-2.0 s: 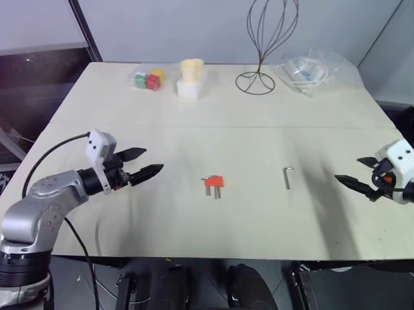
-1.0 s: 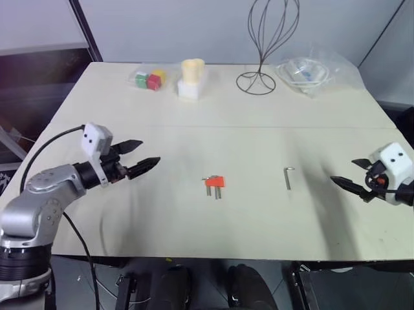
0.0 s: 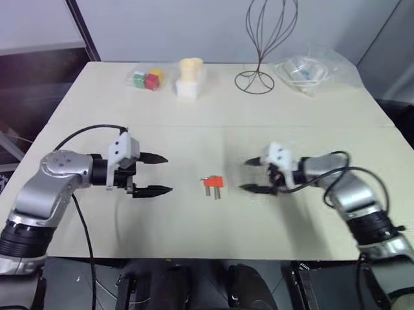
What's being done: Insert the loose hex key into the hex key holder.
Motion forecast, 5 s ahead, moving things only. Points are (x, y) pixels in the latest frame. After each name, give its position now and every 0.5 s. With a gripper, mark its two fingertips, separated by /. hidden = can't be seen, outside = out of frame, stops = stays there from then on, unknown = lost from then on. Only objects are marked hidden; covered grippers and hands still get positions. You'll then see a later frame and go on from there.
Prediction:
orange hex key holder: (213, 184) (213, 184) (210, 184) (211, 171) (215, 139) (210, 120) (208, 119) (205, 120) (195, 123) (196, 135) (204, 143)
left gripper: (168, 161)/(173, 189) (166, 166)/(174, 193) (163, 163)/(173, 190) (161, 153)/(172, 178) (169, 131)/(181, 148) (194, 113)/(204, 125) (205, 113)/(214, 122) (205, 118)/(212, 122) (195, 122)/(202, 126) (196, 133)/(202, 138) (205, 140)/(210, 146)
right gripper: (244, 163)/(239, 187) (221, 165)/(217, 187) (216, 171)/(215, 188) (214, 163)/(215, 173) (218, 130)/(220, 142) (215, 111)/(217, 125) (213, 108)/(216, 123) (230, 110)/(228, 128) (268, 119)/(258, 142) (285, 157)/(278, 166) (276, 169)/(271, 170)

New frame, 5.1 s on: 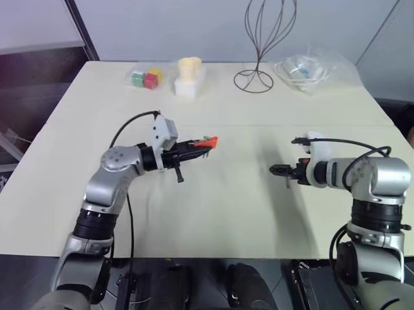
orange hex key holder: (205, 144) (206, 143) (203, 138) (213, 122) (223, 118) stops
silver hex key: (287, 177) (284, 180) (265, 133) (247, 82) (229, 80) (231, 83) (234, 86) (233, 86) (233, 89) (232, 93) (232, 93)
left gripper: (206, 141)/(212, 147) (208, 141)/(213, 147) (204, 136)/(210, 141) (213, 120)/(220, 124) (223, 116)/(229, 119) stops
right gripper: (274, 169)/(269, 169) (278, 178)/(276, 180) (264, 130)/(261, 132) (248, 76)/(244, 78) (229, 76)/(226, 78) (232, 79)/(228, 81) (234, 81)/(230, 83) (234, 81)/(231, 83) (233, 85)/(230, 86) stops

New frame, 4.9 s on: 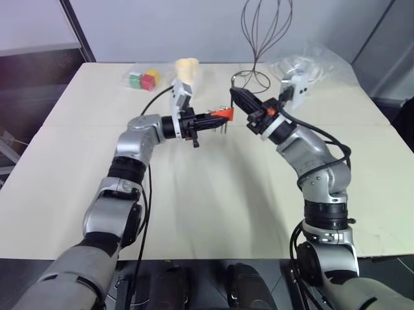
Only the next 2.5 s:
orange hex key holder: (222, 117) (221, 114) (221, 111) (213, 120) (194, 146) (182, 161)
silver hex key: (232, 93) (232, 94) (231, 100) (222, 119) (202, 147) (188, 163)
left gripper: (223, 115)/(229, 119) (221, 112)/(228, 116) (222, 110)/(228, 114) (214, 119)/(221, 122) (195, 145)/(201, 148) (182, 161)/(188, 163)
right gripper: (234, 87)/(230, 89) (234, 86)/(230, 88) (235, 89)/(227, 93) (236, 104)/(224, 116) (236, 132)/(226, 157) (236, 149)/(228, 181)

